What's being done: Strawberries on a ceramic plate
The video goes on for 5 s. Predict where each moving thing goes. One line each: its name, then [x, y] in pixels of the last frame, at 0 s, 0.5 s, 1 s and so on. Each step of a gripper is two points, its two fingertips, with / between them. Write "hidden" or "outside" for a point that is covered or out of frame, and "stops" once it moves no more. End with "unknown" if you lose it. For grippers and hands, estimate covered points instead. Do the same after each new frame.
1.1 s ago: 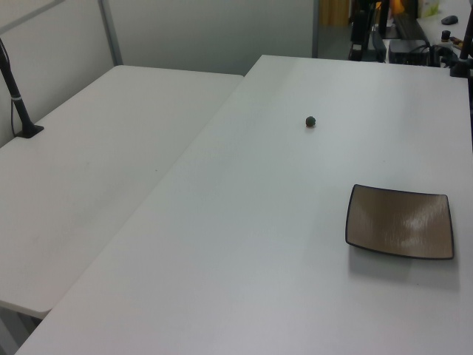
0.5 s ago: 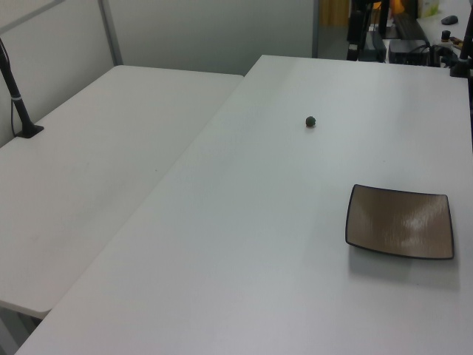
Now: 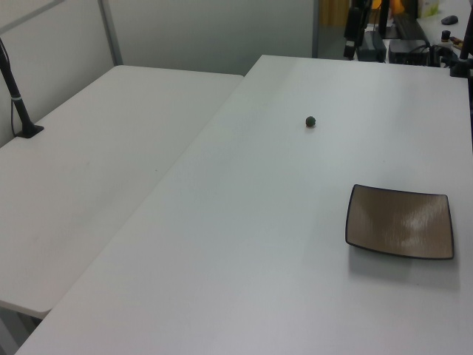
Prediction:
small red and green strawberry: [310, 122] [310, 122] [310, 122] [310, 122] [310, 122] [310, 122] [310, 122] [310, 122] [310, 122] [311, 121] [313, 112]
gripper: [356, 46]/[349, 57] [338, 47]/[327, 57] [323, 53]/[309, 62] [320, 57]/[307, 68] [312, 80]/[304, 94] [313, 92]/[307, 106] [311, 102]/[307, 115] [313, 110]/[311, 119] [313, 115]/[311, 124] [313, 118]/[312, 124] [314, 111]/[313, 117]

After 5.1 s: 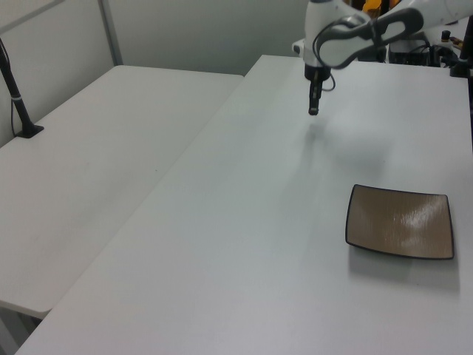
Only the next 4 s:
small red and green strawberry: [313, 110] [328, 83] [358, 72] [384, 92] [398, 133] [395, 175] [391, 206] [394, 221] [396, 221]
gripper: [315, 108]/[314, 114] [328, 81]/[327, 86] [358, 65]/[359, 70] [384, 87]/[387, 90] [403, 133]/[408, 138] [395, 175]/[397, 182] [389, 210]/[390, 218] [389, 214]/[392, 228] [366, 177]/[367, 197]

